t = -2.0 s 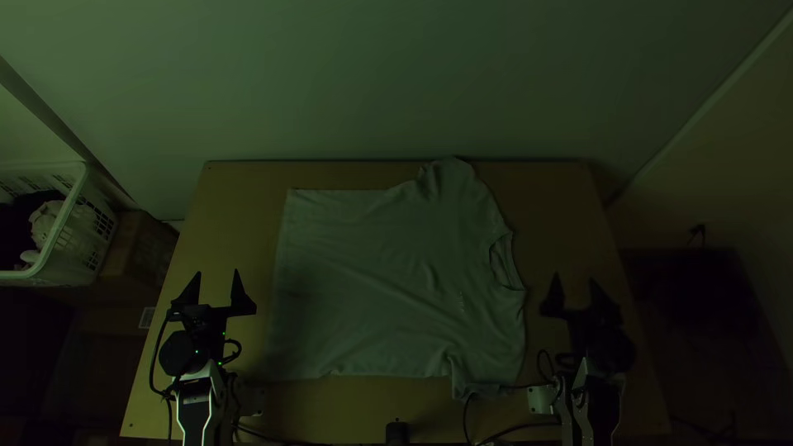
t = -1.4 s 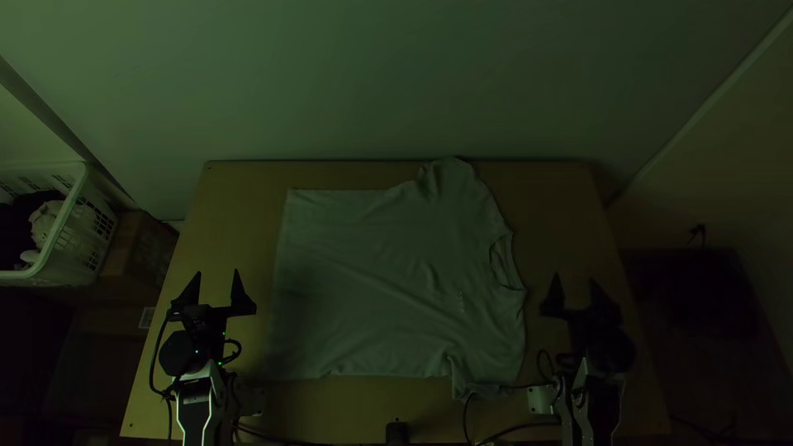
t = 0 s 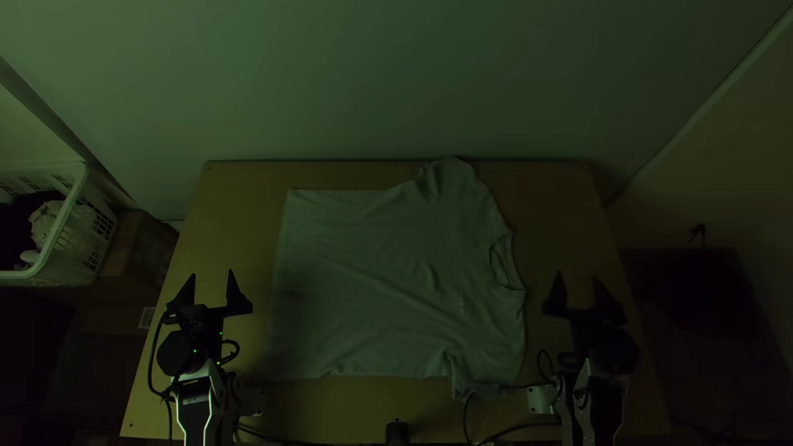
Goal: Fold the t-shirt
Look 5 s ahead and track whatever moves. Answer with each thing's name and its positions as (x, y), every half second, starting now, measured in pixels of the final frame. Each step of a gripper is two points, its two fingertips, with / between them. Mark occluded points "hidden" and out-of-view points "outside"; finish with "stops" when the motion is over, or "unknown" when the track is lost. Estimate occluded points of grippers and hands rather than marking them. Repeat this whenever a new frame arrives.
robot's left gripper: (194, 274)/(235, 270) (175, 253)/(221, 249) (155, 196)/(204, 192) (193, 144)/(239, 146) (237, 135)/(275, 138) (256, 150)/(290, 152) (268, 175)/(298, 176) (271, 189)/(300, 191) (274, 189)/(303, 193) stops
robot's right gripper: (556, 270)/(594, 275) (574, 246)/(616, 252) (590, 186)/(636, 191) (574, 127)/(619, 131) (543, 113)/(581, 115) (518, 125)/(550, 130) (503, 136)/(534, 141) (501, 140)/(531, 145) (499, 142)/(529, 148) (492, 159)/(521, 164) (473, 176)/(500, 180)

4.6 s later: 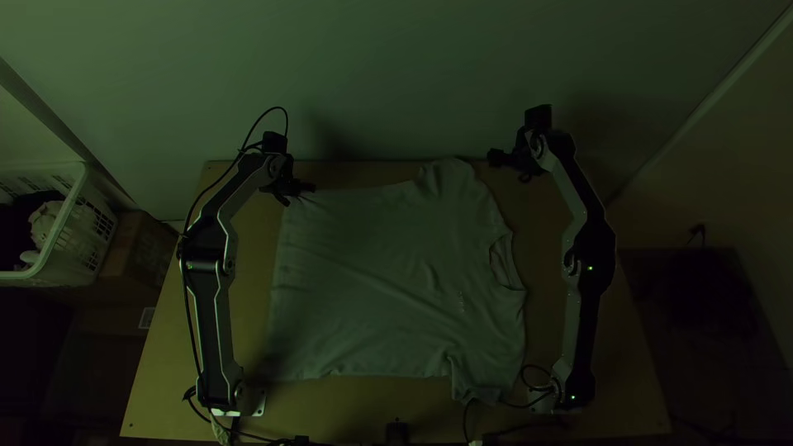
robot's left gripper: (277, 190)/(305, 194) (277, 190)/(305, 193) (277, 190)/(306, 193) (277, 190)/(305, 193) (274, 170)/(304, 171) (285, 168)/(285, 168) (288, 179)/(288, 179) (284, 175)/(284, 175) (286, 185)/(286, 185) (283, 199)/(283, 199) (282, 216)/(282, 216)
robot's right gripper: (489, 163)/(517, 167) (471, 179)/(498, 183) (468, 181)/(495, 184) (467, 181)/(493, 184) (477, 165)/(503, 169) (479, 164)/(506, 169) (484, 168)/(512, 171) (485, 173)/(514, 176) (485, 183)/(514, 185) (487, 191)/(518, 193) (487, 208)/(519, 209)

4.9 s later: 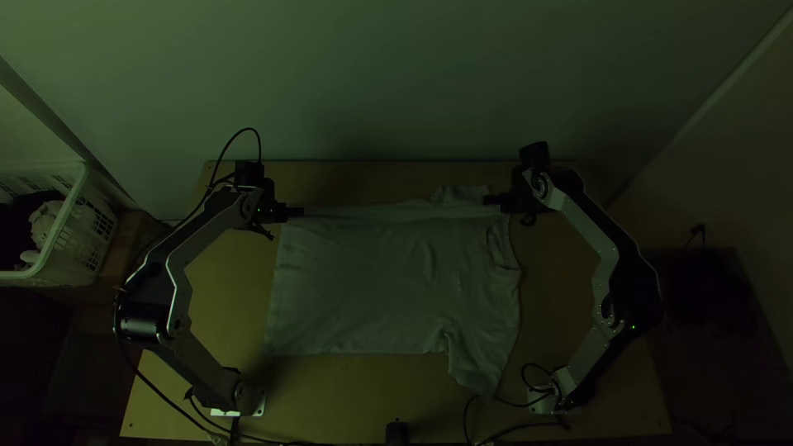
robot's left gripper: (283, 213)/(283, 213) (281, 227)/(281, 227) (269, 238)/(299, 237) (252, 226)/(284, 225) (242, 263)/(275, 265) (240, 318)/(274, 326) (237, 331)/(269, 346) (241, 335)/(268, 356) (251, 335)/(274, 359) (256, 332)/(279, 357) (256, 327)/(279, 351)
robot's right gripper: (487, 205)/(518, 206) (490, 227)/(521, 227) (492, 233)/(524, 234) (506, 235)/(541, 236) (511, 280)/(548, 281) (510, 317)/(547, 322) (499, 330)/(535, 334) (492, 335)/(527, 338) (490, 341)/(526, 343) (488, 343)/(523, 345) (485, 349)/(519, 348)

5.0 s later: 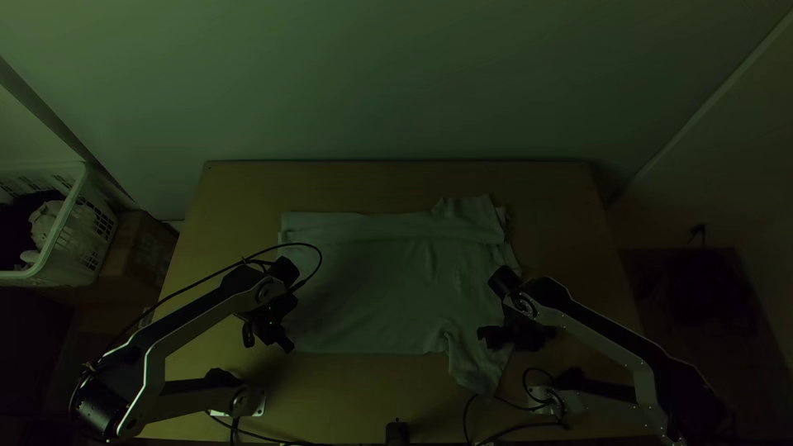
light grey t-shirt: (399, 287) (400, 285) (402, 275) (402, 264) (400, 253) (399, 242) stops
robot's left gripper: (256, 327)/(279, 351) (252, 319)/(278, 341) (247, 303)/(275, 321) (247, 273)/(277, 289) (249, 239)/(280, 252) (254, 220)/(284, 232) (257, 214)/(286, 225) (256, 211)/(285, 214) (255, 219)/(277, 211) (256, 233)/(274, 222) (277, 242)/(293, 232)
robot's right gripper: (485, 349)/(519, 348) (483, 344)/(517, 342) (495, 320)/(530, 321) (495, 293)/(531, 296) (491, 261)/(525, 263) (486, 228)/(518, 231) (483, 213)/(514, 215) (499, 193)/(531, 197) (521, 167)/(556, 173) (543, 143)/(581, 153) (550, 139)/(590, 149)

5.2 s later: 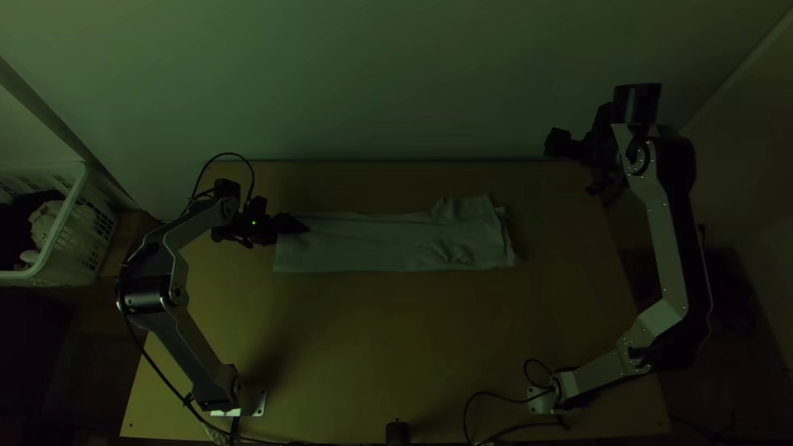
light grey t-shirt: (398, 238) (400, 238) (373, 239) (318, 239) (299, 232) (321, 233) (340, 235) (357, 237) stops
robot's left gripper: (292, 241)/(309, 232) (307, 238)/(329, 231) (271, 246)/(293, 235) (212, 243)/(237, 231) (194, 209)/(231, 206) (248, 199)/(285, 205) (323, 203)/(356, 211) (365, 216)/(396, 225) (400, 225)/(430, 233) (354, 181)/(389, 186) (245, 158)/(285, 157)
robot's right gripper: (546, 141)/(586, 151) (543, 153)/(583, 163) (538, 176)/(576, 185) (538, 184)/(576, 193) (542, 192)/(580, 201) (548, 202)/(586, 212) (556, 217)/(594, 228) (553, 230)/(590, 242) (558, 236)/(594, 248) (568, 206)/(607, 215) (597, 164)/(644, 170)

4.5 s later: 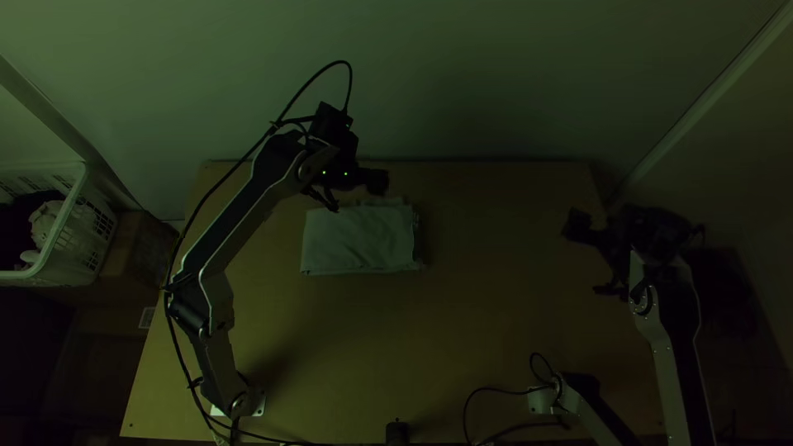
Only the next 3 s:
robot's left gripper: (354, 181)/(389, 186) (245, 158)/(285, 157) (164, 191)/(209, 184) (166, 252)/(210, 245) (180, 269)/(222, 262) (194, 275)/(233, 268) (194, 275)/(233, 269)
robot's right gripper: (568, 206)/(607, 215) (597, 164)/(644, 170) (609, 187)/(659, 191) (583, 245)/(631, 246) (552, 263)/(594, 263) (556, 267)/(596, 272) (559, 267)/(599, 273)

